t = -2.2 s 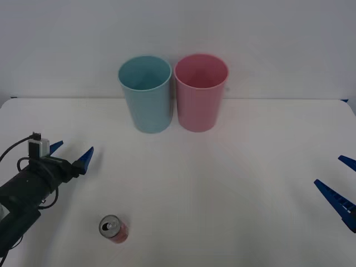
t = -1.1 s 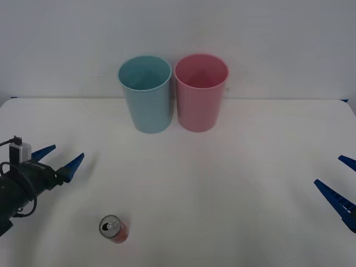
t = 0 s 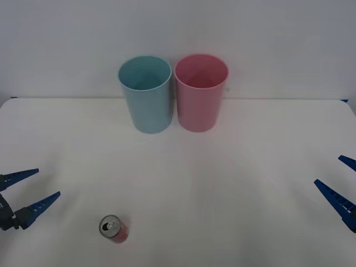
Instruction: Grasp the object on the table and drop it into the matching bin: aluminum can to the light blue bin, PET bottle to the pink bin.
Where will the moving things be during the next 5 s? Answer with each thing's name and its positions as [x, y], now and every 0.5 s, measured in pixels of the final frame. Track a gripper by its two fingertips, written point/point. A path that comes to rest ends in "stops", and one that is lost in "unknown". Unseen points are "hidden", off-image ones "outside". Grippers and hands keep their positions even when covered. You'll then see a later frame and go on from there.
red aluminum can: [113, 229] [113, 229] [113, 229] [113, 229] [113, 229] [113, 229] [113, 229] [113, 228] [111, 226] [105, 204] [99, 178]
robot's left gripper: [59, 193]/[38, 172] [51, 221]/[36, 192] [58, 244]/[48, 209] [72, 256]/[66, 219] [93, 255]/[87, 217] [108, 253]/[102, 215] [124, 247]/[116, 210] [125, 243]/[118, 209] [122, 230]/[121, 222] [121, 223]/[121, 220] [114, 191]/[114, 189]

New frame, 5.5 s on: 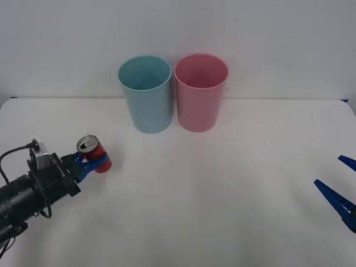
red aluminum can: [94, 154] [78, 117] [79, 80] [96, 55] [119, 39] [136, 36] hidden hidden hidden hidden hidden
robot's left gripper: [105, 151]/[104, 150] [87, 112]/[85, 111] [88, 78]/[86, 78] [108, 48]/[106, 47] [129, 37]/[127, 37] [148, 34]/[146, 33] [157, 37]/[143, 32] [161, 40]/[134, 32] [136, 53]/[110, 44] [94, 81]/[69, 67] [61, 121]/[35, 99]

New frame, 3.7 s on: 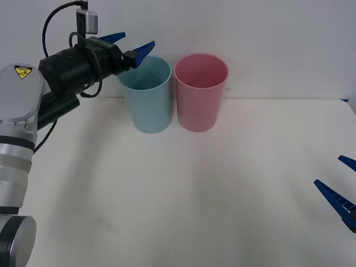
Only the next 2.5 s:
robot's left gripper: [152, 44]/[125, 35] [116, 63]/[91, 53] [80, 101]/[54, 83] [44, 139]/[19, 115] [27, 163]/[1, 137] [27, 167]/[2, 141]

